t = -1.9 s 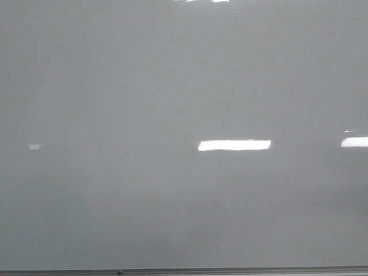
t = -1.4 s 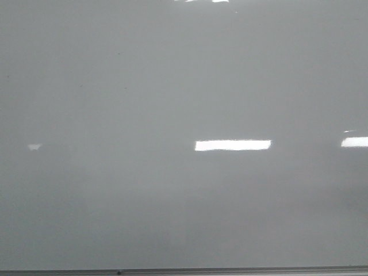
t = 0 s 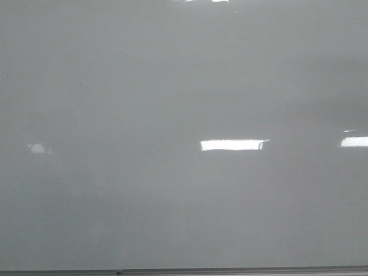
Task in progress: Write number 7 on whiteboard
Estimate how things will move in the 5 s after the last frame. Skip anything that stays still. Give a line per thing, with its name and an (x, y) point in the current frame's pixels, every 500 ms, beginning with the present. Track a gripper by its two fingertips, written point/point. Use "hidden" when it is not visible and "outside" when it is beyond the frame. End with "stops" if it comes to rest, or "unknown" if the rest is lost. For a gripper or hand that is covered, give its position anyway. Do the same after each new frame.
black whiteboard marker with red attachment: hidden hidden hidden hidden hidden hidden (77, 72) (106, 18) (107, 16) (129, 22) (202, 13)
left gripper: outside outside outside outside outside outside (65, 116)/(75, 99) (96, 79)/(110, 55) (98, 77)/(111, 52) (97, 83)/(111, 58) outside
right gripper: outside outside outside outside outside outside outside outside outside (180, 10)/(162, 0) (235, 14)/(219, 1)

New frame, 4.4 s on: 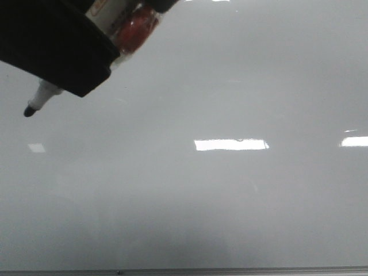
black whiteboard marker with red attachment: (105, 23) (201, 16) (198, 10) (171, 29) (165, 44) (198, 52) (195, 73) (176, 61) (143, 0) (87, 0) (87, 0)
left gripper: (97, 83)/(111, 58) outside outside outside outside outside outside outside outside (92, 32)/(99, 11) (90, 34)/(97, 14)
right gripper: (162, 9)/(143, 0) (235, 14)/(219, 1) outside (189, 23)/(178, 12) (179, 38)/(171, 27) (212, 48)/(204, 36) (209, 68)/(200, 56) (196, 64)/(186, 52) outside outside outside

